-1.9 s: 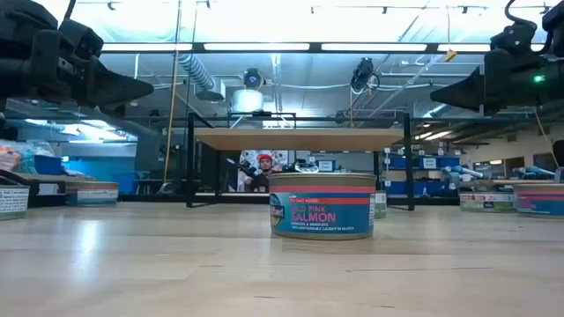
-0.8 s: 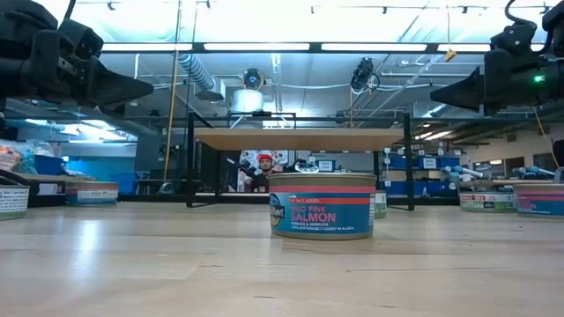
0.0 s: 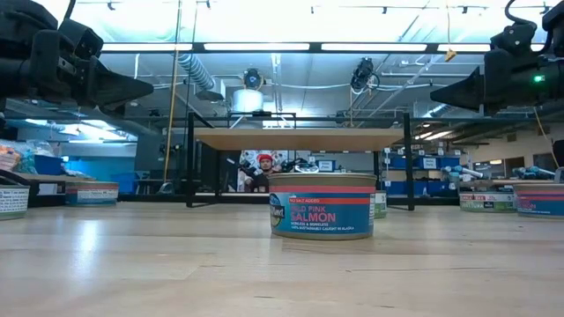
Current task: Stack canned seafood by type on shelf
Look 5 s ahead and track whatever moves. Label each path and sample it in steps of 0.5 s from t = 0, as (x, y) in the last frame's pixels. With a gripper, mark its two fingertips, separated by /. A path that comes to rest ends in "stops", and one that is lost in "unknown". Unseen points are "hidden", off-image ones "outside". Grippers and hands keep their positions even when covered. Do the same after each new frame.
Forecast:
robot's left gripper: (152, 90)/(152, 90) (152, 90)/(152, 90) (152, 89)/(152, 89) (150, 61)/(149, 60) (173, 81)/(173, 81) (189, 76)/(189, 75) (195, 59)/(194, 58) (225, 70)/(224, 68) (278, 139)/(275, 131) (296, 182)/(296, 169) (288, 189)/(289, 182)

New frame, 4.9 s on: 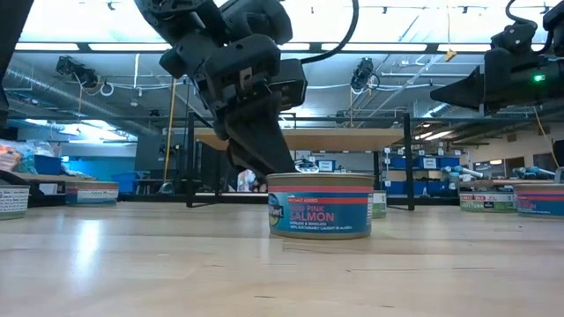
blue and pink salmon can: (320, 206) (304, 204) (295, 204) (295, 204) (295, 204) (298, 205) (292, 204) (294, 195) (295, 176) (306, 132) (298, 63)
robot's left gripper: (289, 190)/(291, 180) (286, 191)/(288, 186) (287, 188)/(287, 184) (280, 173)/(279, 164) (279, 174)/(281, 166) (282, 191)/(284, 183) (286, 187)/(286, 187) (294, 167)/(294, 167) (297, 144)/(297, 144) (306, 104)/(306, 104) (287, 48)/(287, 48)

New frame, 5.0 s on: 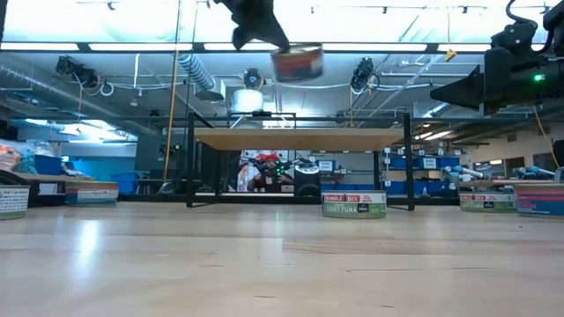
blue and pink salmon can: (298, 63) (266, 100) (246, 123) (241, 127) (239, 127) stops
robot's left gripper: (287, 48)/(287, 48) (249, 87)/(249, 87) (235, 114)/(235, 114) (231, 119)/(231, 119) (229, 119)/(230, 119) (236, 113)/(238, 113) (254, 111)/(254, 111) (250, 136)/(250, 136) (250, 134)/(250, 134) (278, 101)/(278, 101) (287, 69)/(287, 69)

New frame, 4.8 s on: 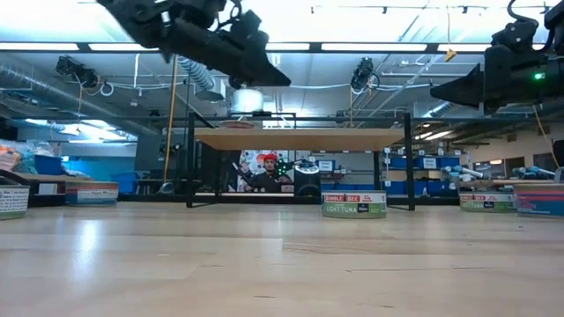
green and white tuna can: (354, 204) (354, 204) (354, 204) (354, 204) (354, 204) (354, 204) (355, 204) (357, 204) (360, 204) (365, 204) (369, 204)
robot's left gripper: (291, 82)/(291, 82) (272, 72)/(272, 72) (270, 64)/(270, 64) (270, 65)/(270, 65) (270, 73)/(270, 73) (270, 72)/(270, 72) (270, 77)/(270, 77) (269, 80)/(269, 80) stops
robot's right gripper: (430, 93)/(431, 95) (431, 74)/(431, 77) (425, 74)/(426, 74) (403, 94)/(404, 98) (366, 113)/(376, 127) (336, 146)/(347, 153) (331, 173)/(341, 172) (343, 200)/(348, 192) (348, 202)/(352, 196) (347, 174)/(345, 175) (372, 174)/(368, 174)

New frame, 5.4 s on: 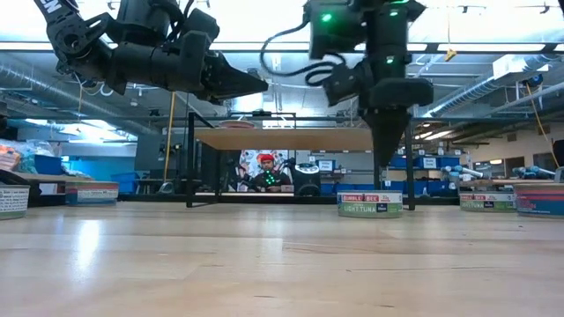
robot's right gripper: (385, 164)/(385, 164) (393, 156)/(393, 157) (367, 157)/(373, 166) (358, 185)/(363, 183) (365, 201)/(365, 195) (365, 201)/(364, 196) (350, 178)/(351, 178) (362, 170)/(360, 166) (381, 157)/(381, 156) (388, 144)/(388, 144) (380, 179)/(376, 178)

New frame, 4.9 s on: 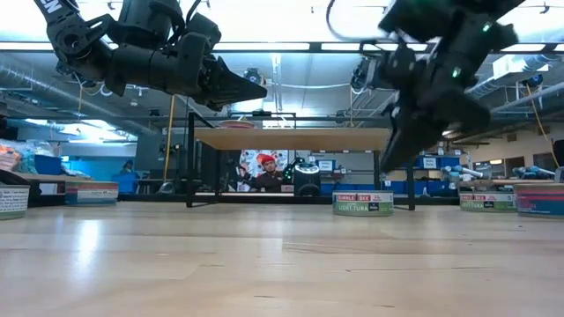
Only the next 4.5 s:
green and white tuna can: (363, 203) (363, 203) (363, 203) (365, 203) (355, 192) (351, 199) stops
robot's left gripper: (267, 93)/(267, 93) (266, 97)/(266, 97) (266, 97)/(266, 96) (266, 97)/(266, 97) (266, 98)/(266, 97) (265, 116)/(263, 116) (305, 145)/(305, 155) (306, 147)/(307, 157) stops
robot's right gripper: (384, 174)/(382, 173) (380, 182)/(374, 179) (380, 197)/(375, 193) (378, 195)/(378, 195) (365, 169)/(365, 169) (358, 161)/(358, 161) (371, 170)/(366, 169) (377, 190)/(373, 187) (373, 196)/(369, 193) (364, 192)/(363, 191)

